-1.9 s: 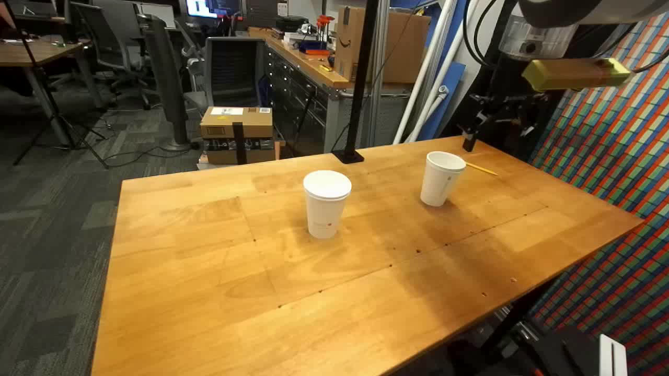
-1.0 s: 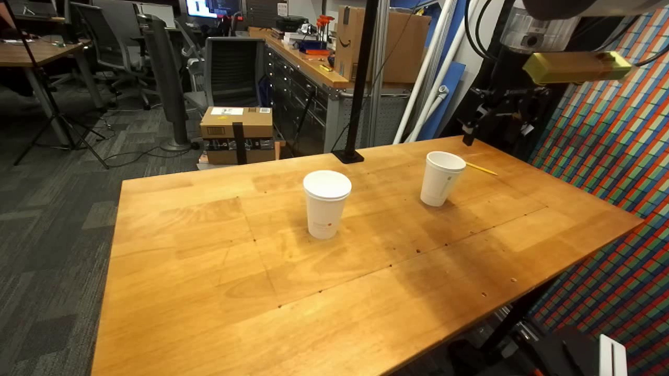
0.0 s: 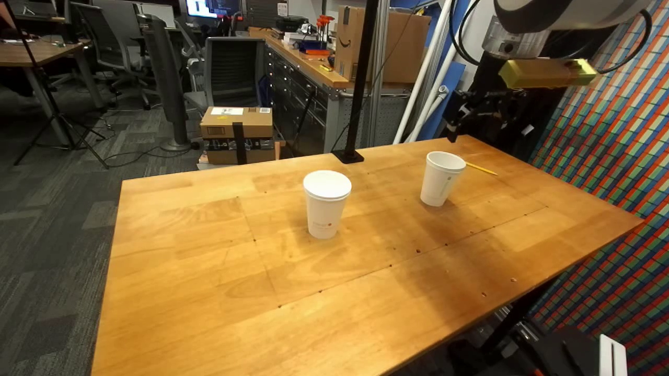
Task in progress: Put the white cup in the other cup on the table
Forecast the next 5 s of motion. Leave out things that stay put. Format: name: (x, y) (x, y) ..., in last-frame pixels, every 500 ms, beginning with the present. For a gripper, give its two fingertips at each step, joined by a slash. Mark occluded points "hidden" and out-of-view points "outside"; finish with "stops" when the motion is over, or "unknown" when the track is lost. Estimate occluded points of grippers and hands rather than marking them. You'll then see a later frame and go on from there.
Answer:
white paper cup: (441, 178) (441, 178) (441, 178) (441, 178) (440, 178) (437, 177) (429, 169) (421, 159) (412, 150) (388, 139) (361, 129)
gripper: (490, 137)/(453, 141) (483, 131)/(449, 133) (489, 141)/(456, 143) (471, 152)/(441, 155) (459, 164)/(432, 167) (448, 174)/(429, 177) (440, 179)/(438, 179) (439, 178)/(439, 178) (424, 153)/(424, 153) (398, 126)/(398, 126) (369, 117)/(369, 117)

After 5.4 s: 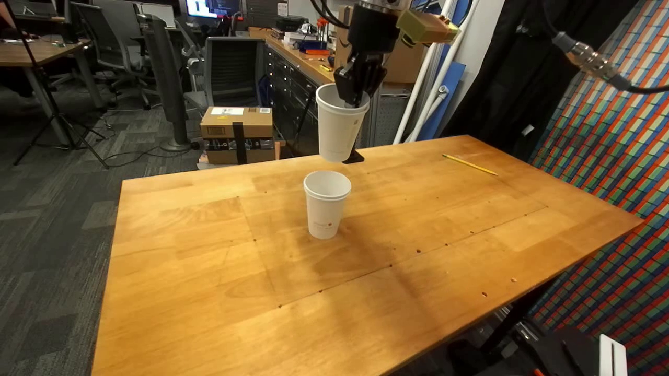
white paper cup: (340, 121) (334, 125) (332, 129) (341, 134) (331, 140) (320, 146) (322, 145) (330, 141) (334, 142) (336, 150) (326, 184)
gripper: (351, 120)/(351, 120) (346, 124)/(346, 124) (344, 128)/(344, 128) (355, 134)/(355, 134) (347, 146)/(347, 146) (331, 149)/(331, 149) (336, 141)/(336, 141) (344, 137)/(344, 137) (345, 142)/(345, 142) (348, 148)/(348, 148) (344, 158)/(341, 160)

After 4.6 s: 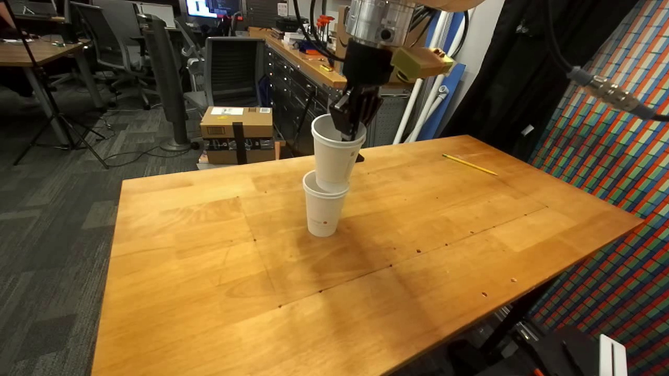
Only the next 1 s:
white paper cup: (337, 151) (323, 192) (326, 195)
gripper: (347, 149)/(347, 149) (344, 158)/(337, 163) (351, 150)/(329, 163)

